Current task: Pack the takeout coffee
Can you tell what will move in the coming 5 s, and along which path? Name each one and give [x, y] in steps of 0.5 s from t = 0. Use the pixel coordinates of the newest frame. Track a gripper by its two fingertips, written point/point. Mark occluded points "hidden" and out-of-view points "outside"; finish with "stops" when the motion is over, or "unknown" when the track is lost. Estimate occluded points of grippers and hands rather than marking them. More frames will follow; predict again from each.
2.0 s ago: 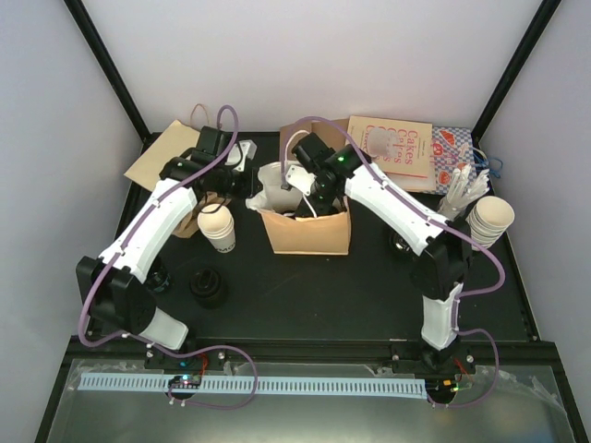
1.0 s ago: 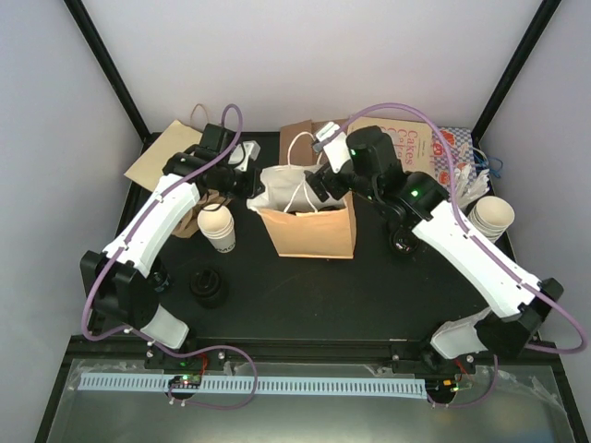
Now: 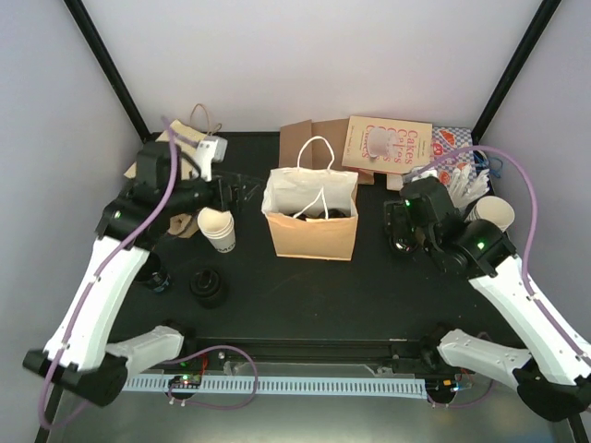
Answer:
white wrapped straw: [456, 196] [456, 196] [456, 196] [456, 196] [456, 196] [456, 196] [457, 194] [462, 184] [468, 169] [447, 120] [404, 139]
white wrapped straw: [454, 197] [454, 197] [454, 197] [454, 197] [454, 197] [454, 197] [455, 195] [460, 185] [466, 170] [439, 161] [396, 213]
robot's left gripper: [234, 178]/[262, 184] [215, 222]/[245, 231] [216, 229]/[246, 239] stops
robot's right gripper: [391, 205]/[428, 201] [458, 191]/[479, 198] [463, 176]/[473, 181] [462, 178]/[472, 182] [462, 177]/[469, 179] [463, 176]/[469, 179] [465, 178]/[466, 178] [481, 155]/[481, 155] [510, 129]/[510, 129] [462, 117]/[462, 117] [394, 113]/[394, 113]

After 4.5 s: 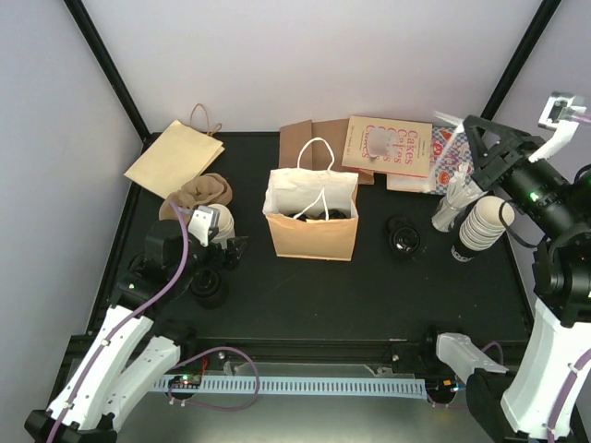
white wrapped straw: [450, 119] [407, 137] [365, 156] [328, 182] hidden hidden hidden hidden hidden hidden hidden
white wrapped straw: [442, 157] [399, 209] [356, 261] [324, 300] [324, 300] [324, 300] [325, 300] [335, 295] [342, 272] [343, 239] [348, 220]
robot's left gripper: [219, 230]/[248, 240] [219, 230]/[249, 240] [219, 230]/[249, 240] [239, 240]/[265, 253] [266, 267]/[289, 286] [293, 297]/[312, 313] [305, 317]/[321, 329] [313, 323]/[316, 324] [328, 309]/[328, 309] [325, 264]/[325, 264] [338, 261]/[338, 261]
robot's right gripper: [470, 118]/[470, 118] [399, 115]/[399, 115] [367, 132]/[367, 132] [345, 153]/[346, 153] [353, 160]/[383, 159] [387, 204]/[425, 204] [396, 211]/[436, 213] [398, 219]/[437, 221] [403, 225]/[442, 228] [376, 234]/[395, 234] [359, 224]/[364, 217]

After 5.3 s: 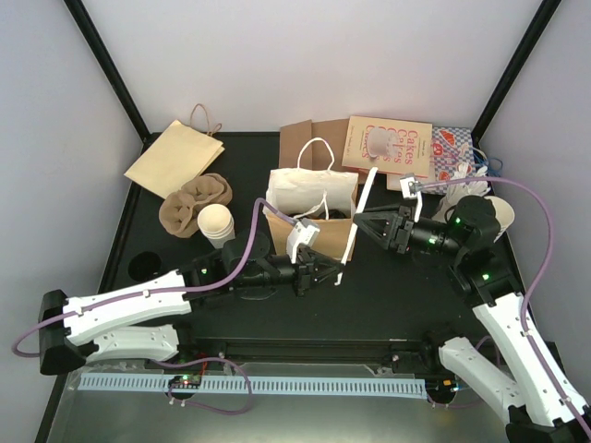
white wrapped straw: [356, 225] [360, 211] [359, 155] [346, 179] [341, 198] stops
robot's left gripper: [343, 266]/[343, 266] [332, 257]/[346, 272] [271, 249]/[292, 261] [266, 253]/[289, 264] [255, 251]/[280, 262] [232, 247]/[264, 257] [200, 223]/[235, 224] [176, 212]/[208, 206] [166, 226]/[166, 226] [175, 224]/[175, 224] [170, 219]/[193, 213]
robot's right gripper: [354, 218]/[357, 214] [358, 202]/[359, 201] [357, 148]/[358, 147] [333, 157]/[360, 130] [368, 195]/[401, 176] [378, 237]/[412, 226] [379, 229]/[414, 219] [384, 217]/[421, 209] [390, 214]/[426, 208] [390, 212]/[428, 205] [400, 205]/[437, 201]

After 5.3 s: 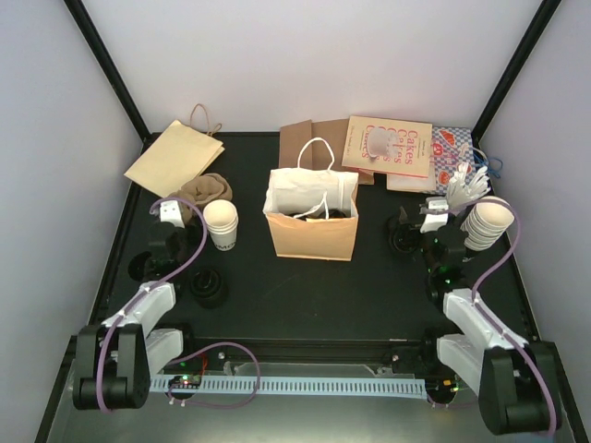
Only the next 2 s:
short stack of white paper cups: [222, 224] [222, 221] [225, 219] [230, 219] [234, 218]
robot's left gripper: [169, 215]/[198, 210] [168, 209]/[197, 205] [169, 202]/[202, 199] [177, 207]/[210, 207] [181, 201]/[214, 203]

